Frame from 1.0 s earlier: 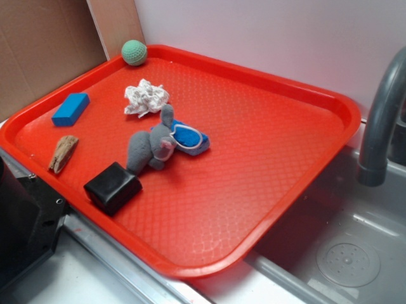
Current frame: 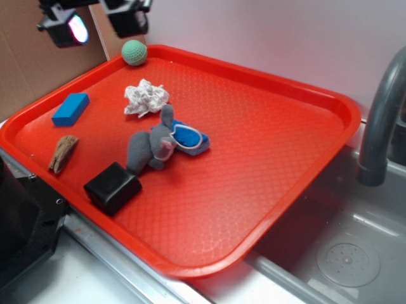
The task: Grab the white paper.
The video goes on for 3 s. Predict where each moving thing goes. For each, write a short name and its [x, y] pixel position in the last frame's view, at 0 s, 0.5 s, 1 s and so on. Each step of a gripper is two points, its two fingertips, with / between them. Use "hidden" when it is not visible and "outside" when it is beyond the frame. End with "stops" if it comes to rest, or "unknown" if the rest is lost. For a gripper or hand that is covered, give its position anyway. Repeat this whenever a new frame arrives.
crumpled white paper: [146, 99] [146, 99] [146, 101] [125, 82] [114, 21] [125, 3] [119, 8]
robot's right gripper: [92, 34]/[140, 24] [125, 74]/[171, 63] [140, 98]/[167, 94] [138, 79]/[153, 78] [138, 1]/[152, 3] outside outside

